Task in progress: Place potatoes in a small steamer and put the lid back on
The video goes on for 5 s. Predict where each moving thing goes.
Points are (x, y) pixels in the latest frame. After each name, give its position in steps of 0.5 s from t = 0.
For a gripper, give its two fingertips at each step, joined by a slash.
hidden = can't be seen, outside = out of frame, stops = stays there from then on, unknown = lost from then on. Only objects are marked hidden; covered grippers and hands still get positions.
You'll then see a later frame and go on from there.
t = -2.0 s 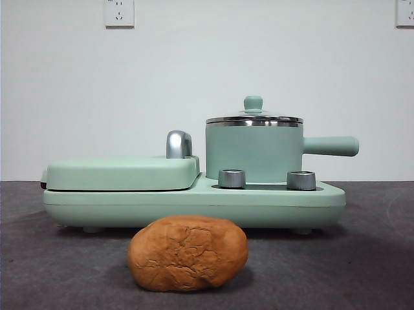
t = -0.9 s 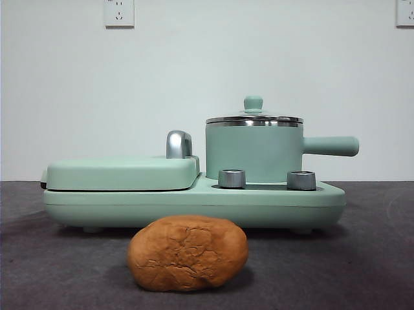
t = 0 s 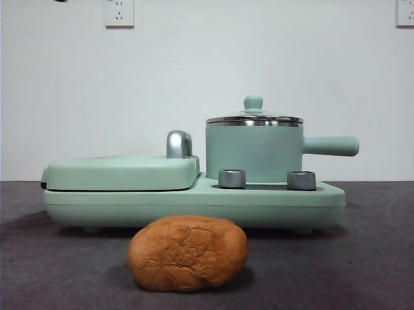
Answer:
left gripper: (65, 1)/(67, 0) (137, 18)/(140, 12) (178, 28)/(180, 23) (162, 13)/(164, 8) (158, 21)/(182, 6) (197, 36)/(218, 27) (223, 71)/(243, 64) (238, 89)/(260, 84) (244, 99)/(266, 95) (245, 103)/(266, 100) (249, 107)/(267, 104)

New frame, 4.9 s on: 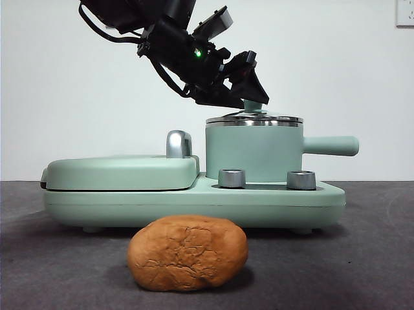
glass lid with green knob: (254, 114) (254, 114) (254, 114) (248, 99) (214, 54) (156, 9) (105, 3) (73, 2) (67, 5) stops
brown potato: (188, 253) (188, 253) (188, 253) (188, 253) (188, 253) (188, 253) (188, 253) (188, 253) (188, 253) (188, 253) (179, 257)
left gripper: (248, 107)/(268, 104) (251, 106)/(265, 104) (252, 106)/(264, 105) (245, 87)/(257, 85) (214, 38)/(224, 35) outside outside outside outside outside outside
right gripper: outside outside outside outside outside outside outside (294, 69)/(309, 82) (223, 140)/(242, 144) (193, 221)/(217, 215) (192, 261)/(223, 249)

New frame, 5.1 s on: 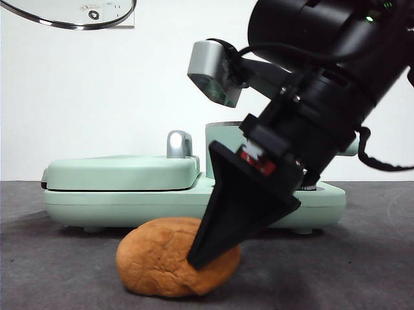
glass lid with green knob: (67, 5) (68, 3) (71, 0) (71, 0) (71, 0) (71, 0) (71, 0) (71, 0) (72, 0) (83, 2) (145, 5)
brown potato: (178, 257) (232, 114) (275, 36) (270, 75) (255, 113) (252, 131) hidden hidden hidden hidden hidden
right gripper: (192, 265)/(224, 252) (238, 107)/(278, 111) (274, 27)/(312, 35) (268, 70)/(297, 71) (252, 110)/(278, 110) (248, 131)/(273, 130) (248, 136)/(274, 135) (252, 96)/(282, 99) (295, 20)/(330, 29) (354, 5)/(390, 18) outside

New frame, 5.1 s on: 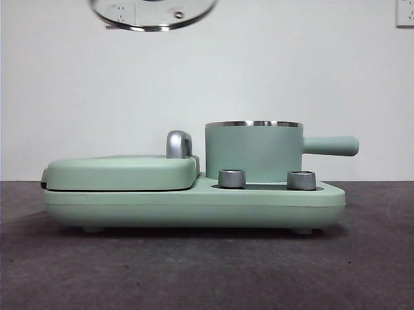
glass lid with green knob: (153, 6) (213, 43) (235, 63) (245, 95) (250, 107) (251, 111) (252, 112) stops
left gripper: outside (205, 28)/(222, 21) (229, 51)/(244, 45) (241, 83)/(254, 80) (247, 96)/(260, 93) (248, 101)/(261, 99) (250, 103)/(263, 101) (251, 103)/(264, 101) (252, 105)/(265, 103) (250, 108)/(266, 105) (242, 104)/(264, 96)

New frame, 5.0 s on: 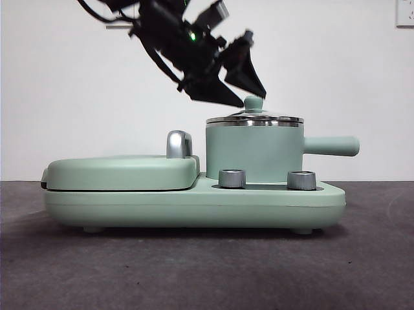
left gripper: (244, 107)/(265, 99) (208, 53)/(229, 38) (149, 11)/(173, 0) (81, 25)/(104, 7) (27, 45)/(51, 24) (20, 44)/(27, 39) (21, 38)/(23, 37) (6, 33)/(10, 31) outside outside outside

